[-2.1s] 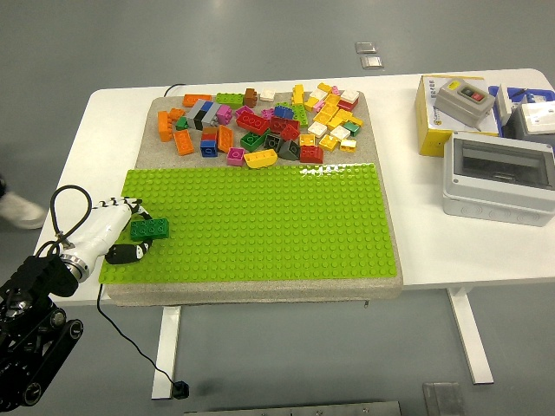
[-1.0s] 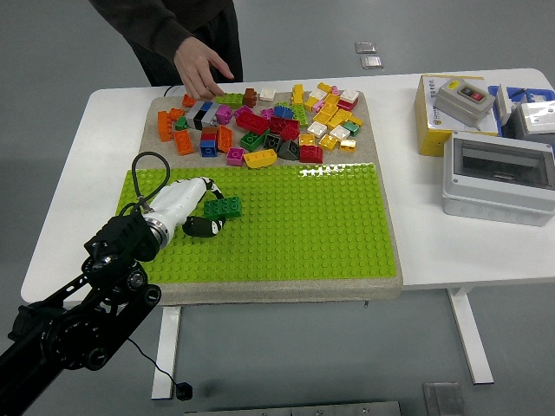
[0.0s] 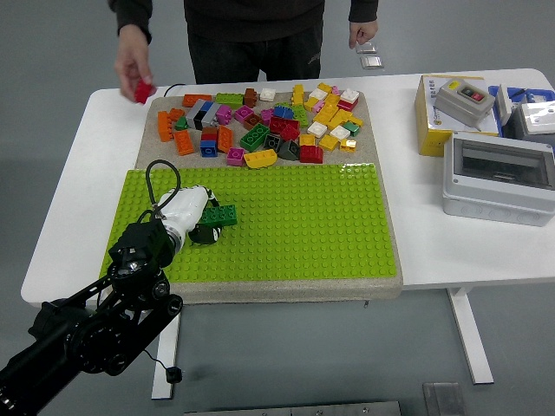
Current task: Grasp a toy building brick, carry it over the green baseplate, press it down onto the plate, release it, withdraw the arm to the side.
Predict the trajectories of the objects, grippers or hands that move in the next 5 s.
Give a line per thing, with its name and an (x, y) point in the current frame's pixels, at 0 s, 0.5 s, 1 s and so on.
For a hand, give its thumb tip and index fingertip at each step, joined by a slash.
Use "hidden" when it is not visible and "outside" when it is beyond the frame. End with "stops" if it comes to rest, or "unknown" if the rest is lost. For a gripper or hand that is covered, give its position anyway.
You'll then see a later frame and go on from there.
green building brick: (218, 216) (221, 218) (224, 217) (231, 212) (229, 211) (224, 210) stops
red building brick: (143, 91) (138, 231) (143, 231) stops
white and black robot hand: (220, 226)/(217, 206) (224, 228)/(220, 208) (227, 227)/(225, 207) (233, 222)/(231, 202) (231, 222)/(230, 202) (225, 220)/(225, 201) (223, 221)/(222, 201) (224, 223)/(224, 203) (220, 223)/(221, 203) (223, 224)/(224, 205) (225, 218)/(228, 198)
human hand on the left: (150, 83)/(139, 99) (141, 220)/(129, 231) (107, 117)/(95, 127) outside outside outside outside outside outside outside outside
human hand on the right: (351, 48)/(361, 43) outside (271, 20)/(280, 16) (235, 31)/(243, 28) (19, 46)/(27, 50) outside outside outside outside outside outside

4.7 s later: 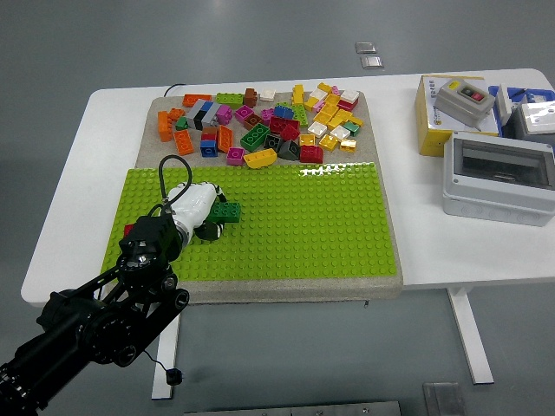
white and black robot hand: (223, 222)/(225, 202) (226, 216)/(230, 195) (224, 218)/(227, 197) (220, 224)/(223, 204) (221, 228)/(222, 209) (224, 231)/(224, 210) (227, 213)/(227, 193) (175, 212)/(176, 191) (135, 223)/(135, 199) (136, 241)/(134, 214) (143, 243)/(141, 215)

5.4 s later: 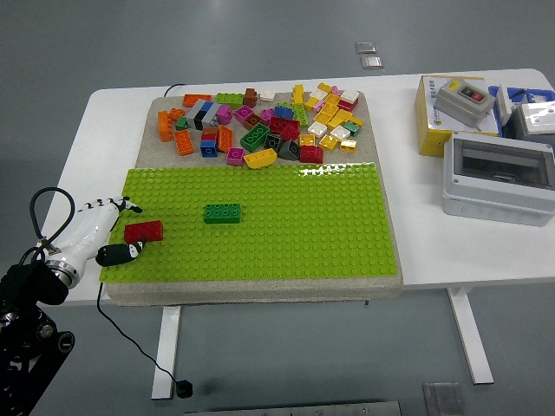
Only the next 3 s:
robot's left hand: (133, 217) (139, 219) (139, 220) (136, 220) (133, 221) (129, 222) (125, 224)

